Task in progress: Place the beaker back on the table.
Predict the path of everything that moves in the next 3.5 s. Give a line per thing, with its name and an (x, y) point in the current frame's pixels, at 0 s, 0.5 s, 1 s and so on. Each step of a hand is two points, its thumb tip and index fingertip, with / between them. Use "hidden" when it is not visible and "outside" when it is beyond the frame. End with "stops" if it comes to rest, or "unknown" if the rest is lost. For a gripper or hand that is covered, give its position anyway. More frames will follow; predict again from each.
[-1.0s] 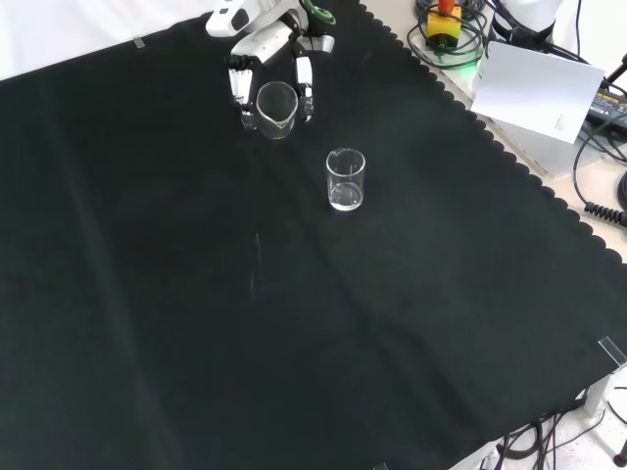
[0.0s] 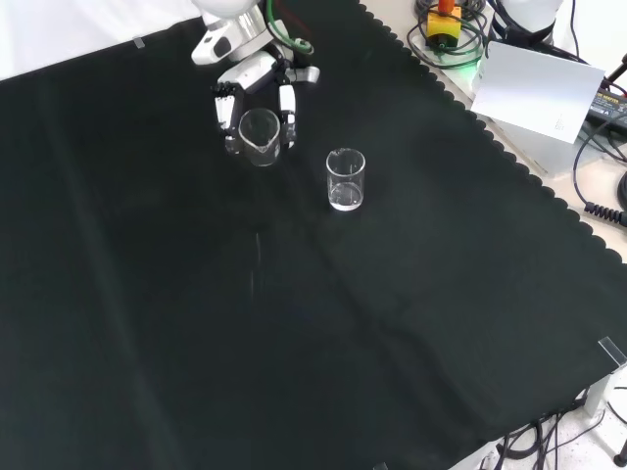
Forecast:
empty glass beaker with spout: (260, 137) (248, 165) (243, 181) stops
white and black robot hand: (289, 146)/(233, 152) (276, 173)/(222, 180) (270, 187)/(218, 194) (271, 185)/(215, 193) (271, 182)/(212, 192) (272, 175)/(209, 186) (275, 147)/(204, 154) (278, 125)/(201, 128)

